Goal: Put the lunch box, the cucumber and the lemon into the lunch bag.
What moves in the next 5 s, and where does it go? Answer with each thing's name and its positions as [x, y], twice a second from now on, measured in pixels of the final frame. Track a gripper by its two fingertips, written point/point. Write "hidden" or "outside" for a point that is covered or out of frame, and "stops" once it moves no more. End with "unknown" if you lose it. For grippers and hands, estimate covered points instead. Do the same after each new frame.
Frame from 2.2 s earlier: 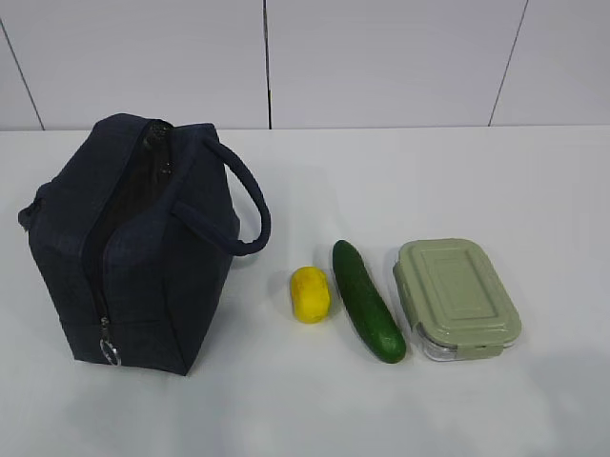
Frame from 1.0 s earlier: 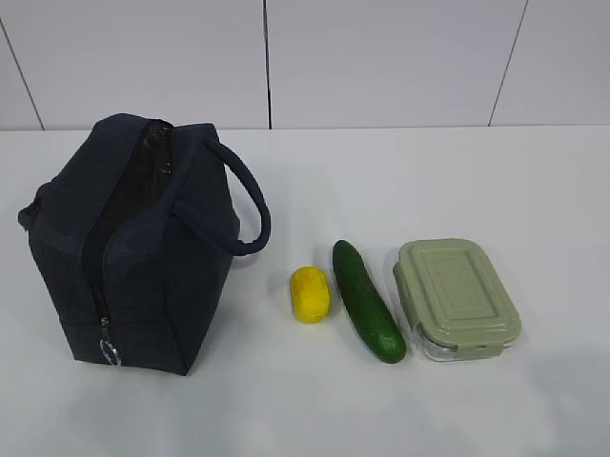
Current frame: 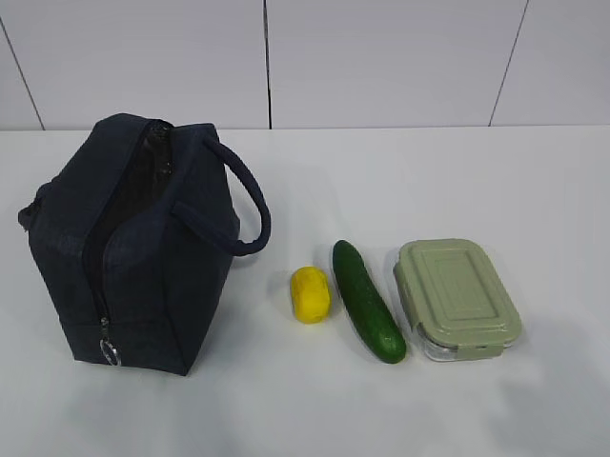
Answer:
robot's right gripper: outside [563, 406]/[584, 392] [468, 331]/[483, 325] [479, 270]/[494, 278] [527, 261]/[541, 273] [505, 296]/[519, 310] [497, 279]/[517, 299] [489, 272]/[507, 291] [487, 266]/[505, 283] [476, 277]/[493, 290] [468, 291]/[484, 306]

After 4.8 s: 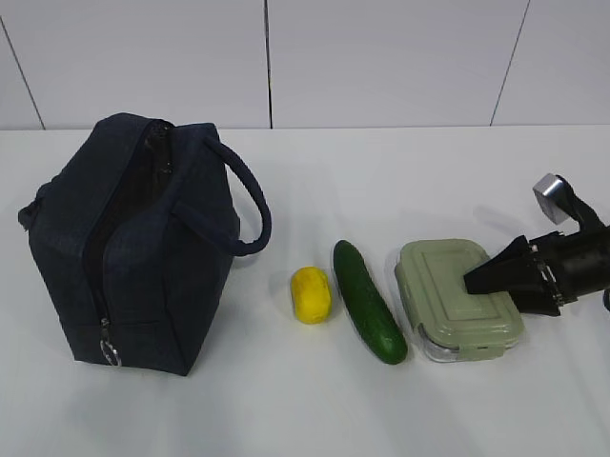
navy lunch bag: [136, 244] [136, 244] [136, 244] [136, 244] [136, 244] [136, 244] [136, 244] [135, 244] [127, 243] [107, 238] [92, 189]
green-lidded lunch box: [459, 300] [459, 300] [454, 301] [449, 302] [444, 304] stops
robot's left gripper: outside outside outside outside outside outside outside/[0, 210] [31, 217]/[63, 215] [49, 220]/[61, 221] [16, 200]/[18, 200] [53, 163]/[54, 163]
robot's right gripper: [469, 292]/[485, 307] [463, 290]/[479, 306] [460, 289]/[474, 303] stops

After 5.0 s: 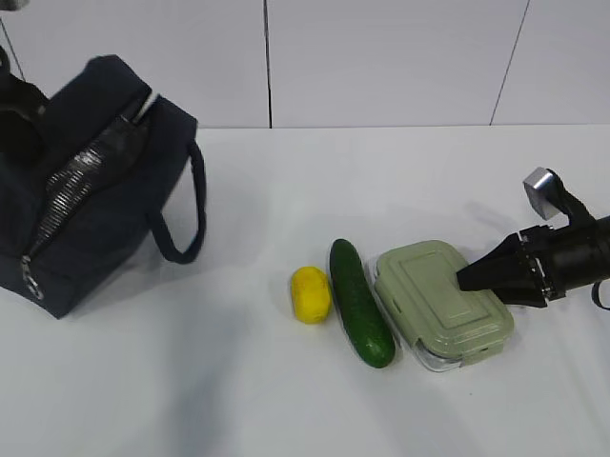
navy lunch bag: [90, 188] [114, 203] [125, 210] [125, 210] [125, 210] [125, 210] [127, 211] [134, 214] [146, 219] [159, 225] [181, 236]
green-lidded lunch box: [443, 304] [443, 298] [443, 288] [444, 257] [425, 218] [375, 196] [317, 164] [286, 157] [273, 175] [260, 190] [247, 201]
robot's left gripper: [44, 157]/[46, 157] [80, 176]/[81, 176] [80, 176]/[81, 176] [80, 176]/[81, 176] [80, 177]/[81, 177] [79, 177]/[81, 177] [80, 177]/[81, 177] [122, 182]/[123, 182] [146, 182]/[147, 182] [170, 188]/[172, 188] [205, 207]/[207, 207]
robot's right gripper: [461, 290]/[471, 301] [460, 288]/[471, 300] [461, 274]/[474, 289] [461, 252]/[475, 269] [446, 204]/[458, 222] [392, 179]/[403, 200] [330, 140]/[343, 162] [304, 131]/[316, 154] [286, 180]/[298, 201] [271, 162]/[283, 183] [257, 172]/[270, 191]

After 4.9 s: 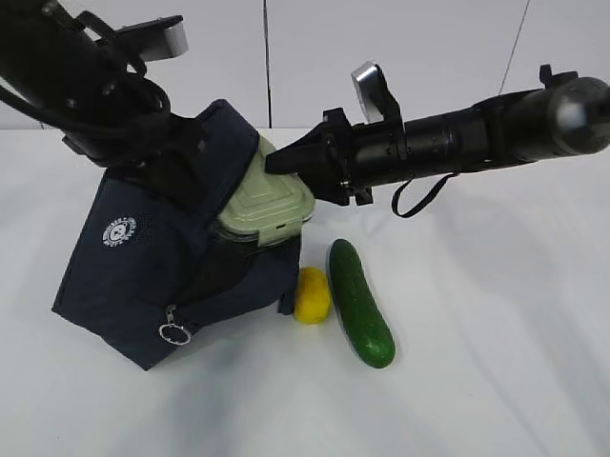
navy lunch bag: [179, 236] [190, 236] stops
green-lidded lunch box: [252, 194] [225, 234] [212, 251] [205, 261] stops
green cucumber: [360, 304] [360, 304] [360, 304] [360, 304] [360, 304] [360, 304] [361, 303] [365, 302] [367, 300] [360, 266] [327, 232]
robot's left gripper: [201, 207]/[202, 207] [214, 203]/[215, 203] [225, 211]/[226, 211] [227, 214]/[229, 214] [228, 214]/[229, 214] [221, 219]/[223, 219] [215, 221]/[217, 221] [213, 222]/[215, 222] [210, 222]/[212, 222] [210, 223]/[211, 223] [216, 214]/[217, 214]
robot's right gripper: [263, 167]/[276, 187] [229, 211]/[243, 228] [218, 219]/[236, 233] [217, 225]/[237, 239] [295, 188]/[311, 204] [359, 224]/[383, 229] [338, 267]/[368, 261] [337, 293]/[367, 286] [337, 297]/[364, 292] [338, 273]/[358, 269] [289, 218]/[307, 222]

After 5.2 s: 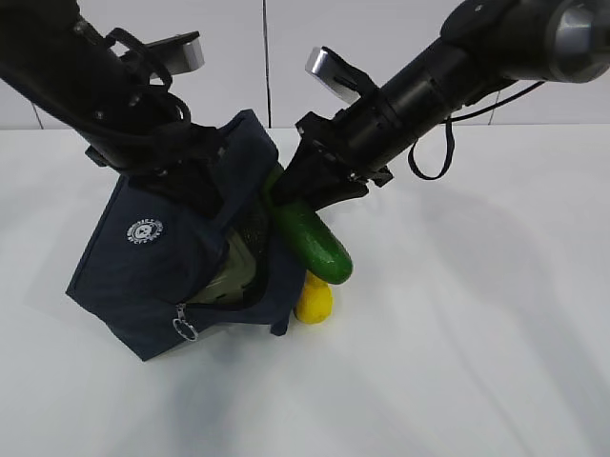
green cucumber: [305, 226] [251, 227] hidden [240, 236] [237, 237] stops
yellow lemon: [313, 295] [313, 295] [313, 295] [313, 295] [313, 295] [313, 295] [313, 295] [314, 291] [316, 250] [290, 208] [229, 226]
robot's left gripper: [219, 213]/[221, 213] [221, 213]/[222, 213] [221, 213]/[222, 213] [217, 219]/[219, 219] [212, 220]/[213, 221] [195, 220]/[197, 220] [195, 220]/[196, 220] [195, 221]/[196, 221] [194, 222]/[196, 222] [198, 221]/[199, 221] [204, 217]/[206, 216]
robot's right gripper: [270, 205]/[288, 212] [219, 197]/[236, 210] [212, 184]/[234, 204] [264, 223]/[287, 233] [320, 239]/[347, 237] [309, 279]/[339, 268] [294, 295]/[325, 285] [295, 307]/[316, 301] [318, 257]/[338, 252] [263, 205]/[282, 205] [214, 233]/[233, 237]

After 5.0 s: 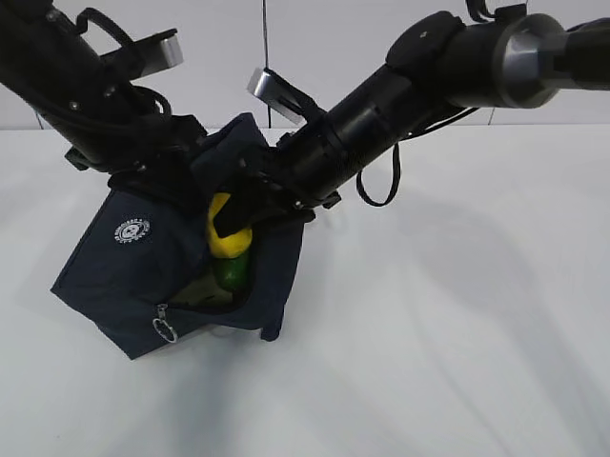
navy lunch bag: [183, 239] [184, 239] [184, 239] [183, 238] [182, 236] [181, 235] [181, 235] [180, 235] [191, 230] [263, 207] [307, 192]
green-lidded lunch box: [195, 268] [195, 268] [195, 268] [196, 265] [197, 261] [197, 259] [197, 259] [197, 259] [207, 255] [268, 231] [305, 217]
yellow lemon: [229, 226] [223, 232] [221, 233] [206, 249] [188, 270] [180, 278] [180, 278] [181, 279] [182, 281] hidden hidden
robot's left gripper: [204, 217]/[206, 216] [204, 215]/[206, 214] [203, 216]/[205, 216] [185, 202]/[187, 202] [185, 201]/[187, 201] [185, 201]/[187, 201] [185, 201]/[187, 201] [186, 201]/[187, 201] [187, 201]/[188, 201] [226, 176]/[228, 176] [327, 164]/[329, 163]
robot's right gripper: [214, 233]/[233, 237] [198, 236]/[223, 244] [197, 238]/[223, 245] [191, 235]/[217, 243] [231, 199]/[254, 211] [295, 227]/[321, 234] [282, 258]/[308, 270] [266, 248]/[292, 262] [274, 264]/[276, 265] [319, 193]/[320, 194] [372, 148]/[373, 148]

